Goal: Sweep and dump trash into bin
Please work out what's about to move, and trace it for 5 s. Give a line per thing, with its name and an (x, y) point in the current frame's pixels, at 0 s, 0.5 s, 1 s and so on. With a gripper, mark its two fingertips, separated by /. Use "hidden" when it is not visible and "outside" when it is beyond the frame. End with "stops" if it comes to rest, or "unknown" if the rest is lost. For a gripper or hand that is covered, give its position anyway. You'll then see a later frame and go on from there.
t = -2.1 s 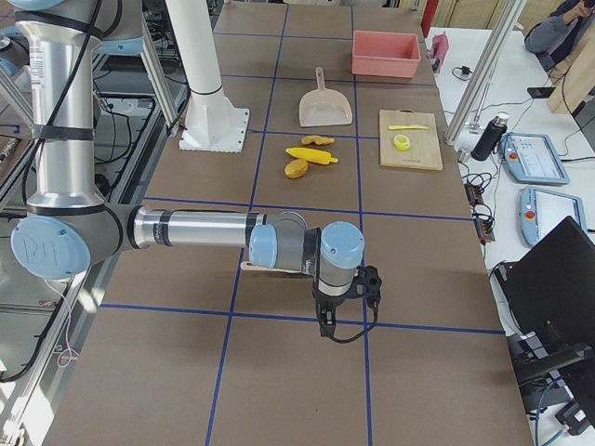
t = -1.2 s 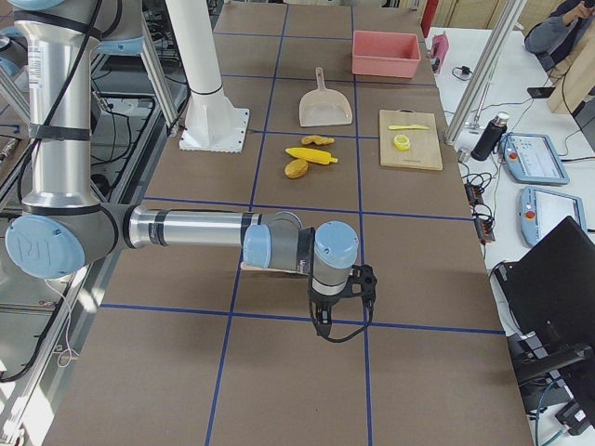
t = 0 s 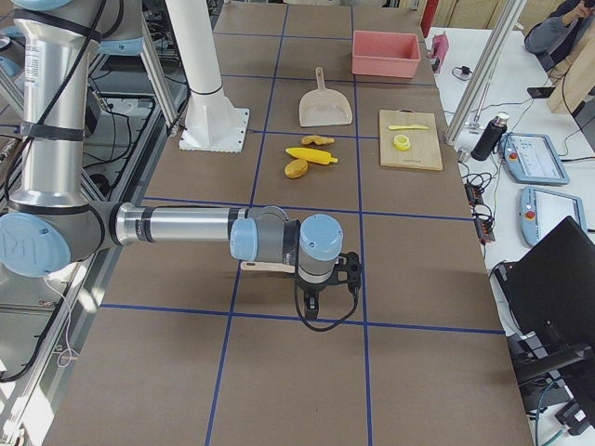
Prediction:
beige hand brush: (286, 267) (286, 267) (286, 267) (286, 267) (286, 267) (286, 267) (286, 267) (293, 263) (299, 260) (314, 246) (326, 235)
robot's left gripper: outside/(328, 2) outside/(328, 2) outside/(328, 2) outside/(328, 2) outside outside (350, 0)/(345, 8) (350, 12)/(343, 20) (334, 33)/(322, 40) (327, 48)/(310, 53) (334, 65)/(316, 69)
robot's right gripper: (309, 278)/(310, 311) (289, 261)/(287, 291) (271, 245)/(269, 272) (258, 252)/(256, 278) (257, 260)/(254, 286) (261, 257)/(258, 282) (259, 261)/(257, 282) (259, 267)/(258, 276) (266, 261)/(266, 268) (285, 244)/(285, 252) (298, 236)/(298, 244)

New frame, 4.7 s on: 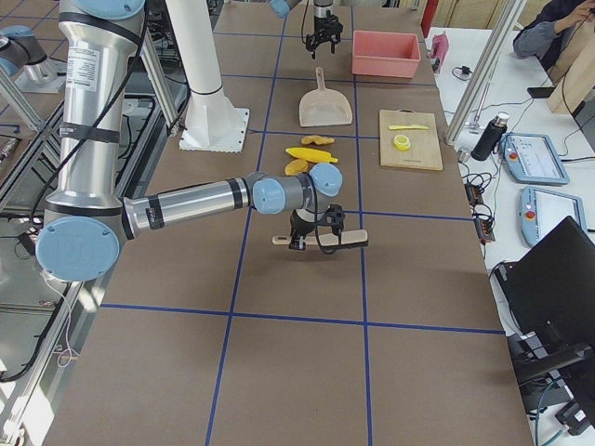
beige hand brush: (321, 240) (329, 232) (329, 221) (314, 201) (303, 193) (293, 184) (287, 179) (288, 175) (288, 171) (285, 167) (285, 161)
beige dustpan: (324, 103) (324, 103) (324, 103) (324, 103) (324, 103) (324, 103) (325, 104) (326, 107) (328, 111) (323, 116) (318, 119)
robot's left gripper: (331, 54)/(313, 59) (336, 70)/(318, 73) (335, 79)/(317, 81) (331, 82)/(313, 84) (329, 84)/(311, 85) (323, 84)/(307, 84) (321, 86)/(307, 86) (316, 86)/(315, 86) (321, 89)/(320, 89) (319, 97)/(319, 97) (314, 100)/(313, 100)
robot's right gripper: (291, 240)/(291, 247) (302, 234)/(302, 242) (302, 211)/(301, 219) (285, 196)/(284, 204) (266, 178)/(265, 186) (254, 169)/(253, 176) (253, 170)/(252, 178) (257, 161)/(256, 168) (258, 167)/(257, 174) (255, 162)/(254, 169) (255, 152)/(254, 159)

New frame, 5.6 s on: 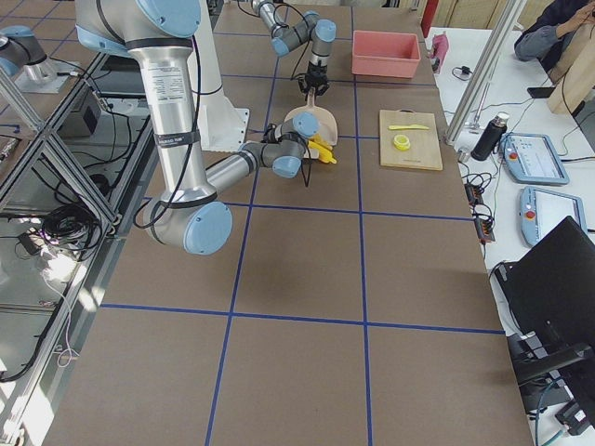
beige hand brush: (288, 151) (293, 145) (297, 139) (298, 137) (299, 135) (300, 133) (310, 143) (319, 153) (316, 151) (309, 147) (303, 143)
yellow toy corn cob: (315, 151) (322, 144) (326, 139) (328, 137) (328, 136) (328, 135) (327, 133) (326, 131) (325, 130) stops
tan toy ginger root: (320, 141) (321, 135) (322, 127) (321, 124) (321, 122) (321, 121) (320, 120) (319, 120) hidden hidden hidden
robot's right gripper: (259, 144)/(259, 150) (266, 139)/(265, 145) (271, 132)/(270, 138) (272, 127)/(272, 133) (272, 125)/(272, 131) (273, 125)/(272, 131) (284, 129)/(283, 135) (297, 143)/(296, 149) (288, 153)/(288, 159) (282, 149)/(282, 155) (279, 143)/(279, 149)

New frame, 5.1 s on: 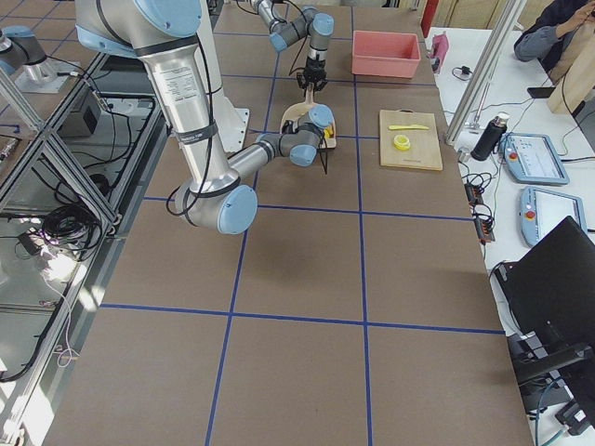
beige hand brush: (302, 142) (310, 145) (318, 147) (327, 153) (342, 173) (357, 192) (360, 210) (350, 225) (338, 236) (328, 247) (320, 260)
beige dustpan: (308, 119) (310, 117) (312, 116) (317, 111) (333, 95) (348, 80) (365, 52) (377, 23) (380, 12) (383, 3) (383, 2)
yellow toy corn cob: (323, 127) (323, 125) (323, 123) (326, 117) (342, 100) (357, 83) (373, 54) (385, 24) (386, 11) (387, 1) (386, 0)
orange-brown toy potato: hidden hidden hidden (311, 120) (325, 104) (338, 89) (352, 61) (364, 31) (369, 19) (374, 8) (377, 4)
tan toy ginger root: hidden hidden hidden (320, 111) (336, 94) (352, 77) (367, 47) (377, 22) hidden hidden hidden
robot's left gripper: (309, 98)/(308, 98) (311, 98)/(311, 98) (314, 96)/(314, 96) (316, 96)/(316, 96) (317, 94)/(317, 94) (332, 74)/(331, 74) (348, 36)/(348, 36) (353, 10)/(353, 10) (355, 1)/(355, 1) outside outside
robot's right gripper: (278, 141)/(279, 147) (279, 137)/(279, 143) (288, 141)/(288, 148) (304, 141)/(303, 147) (327, 152)/(325, 158) (334, 188)/(333, 195) (329, 217)/(330, 224) (317, 233)/(318, 240) (301, 240)/(301, 248) (299, 238)/(299, 245) (294, 247)/(294, 254)

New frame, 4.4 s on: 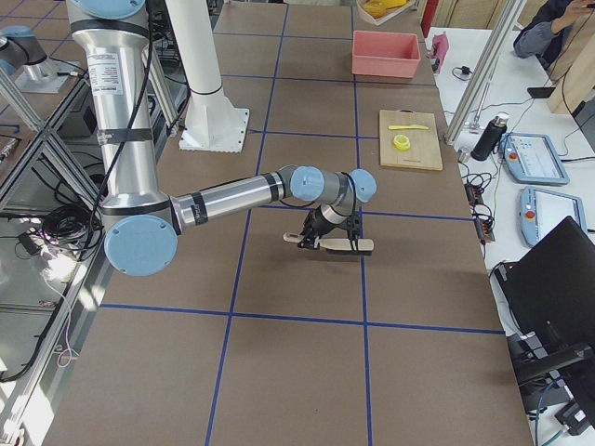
beige hand brush: (329, 244) (322, 257) (316, 269) (321, 269) (327, 268) (329, 266) (330, 263) (330, 261) (326, 262) stops
beige dustpan: (383, 4) (383, 2) (383, 1) (378, 2) (374, 3) (370, 6) (368, 10) (366, 14) (365, 14) (369, 13) (373, 12)
yellow toy corn cob: (388, 1) (386, 0) (385, 0) (380, 0) (376, 1) (380, 10) (389, 26) (399, 42) stops
orange-brown toy potato: (374, 8) (377, 4) (379, 1) (375, 4) (372, 7) (372, 18) (375, 34) (379, 50) stops
robot's right gripper: (300, 238)/(299, 245) (295, 244)/(295, 251) (287, 264)/(287, 271) (287, 271)/(287, 278) (296, 265)/(296, 272) (301, 262)/(301, 270) (301, 258)/(301, 266) (301, 254)/(301, 261) (302, 248)/(302, 265) (310, 244)/(310, 269) (333, 262)/(331, 290)

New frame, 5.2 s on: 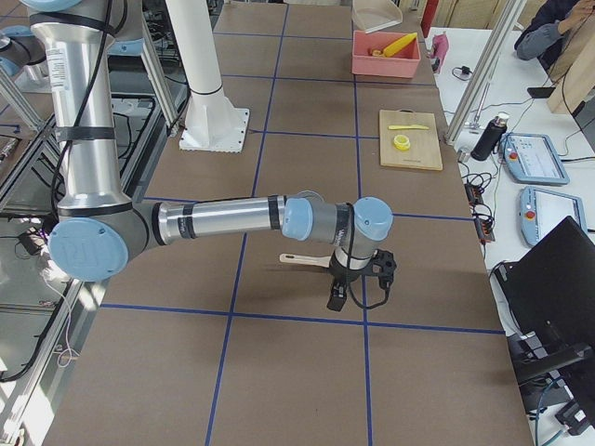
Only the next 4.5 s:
beige dustpan: (376, 11) (353, 48) (335, 75) (327, 83) (326, 87) stops
robot's left gripper: outside (341, 36)/(340, 36) (333, 60)/(333, 60) (327, 65)/(327, 65) (325, 69)/(325, 69) (329, 71)/(322, 70) (335, 67)/(317, 66) (337, 54)/(321, 56) (350, 24)/(341, 31) outside/(345, 8)
robot's right gripper: (332, 277)/(329, 308) (304, 302)/(301, 335) (303, 309)/(296, 342) (303, 316)/(297, 349) (314, 307)/(311, 340) (310, 295)/(307, 328) stops

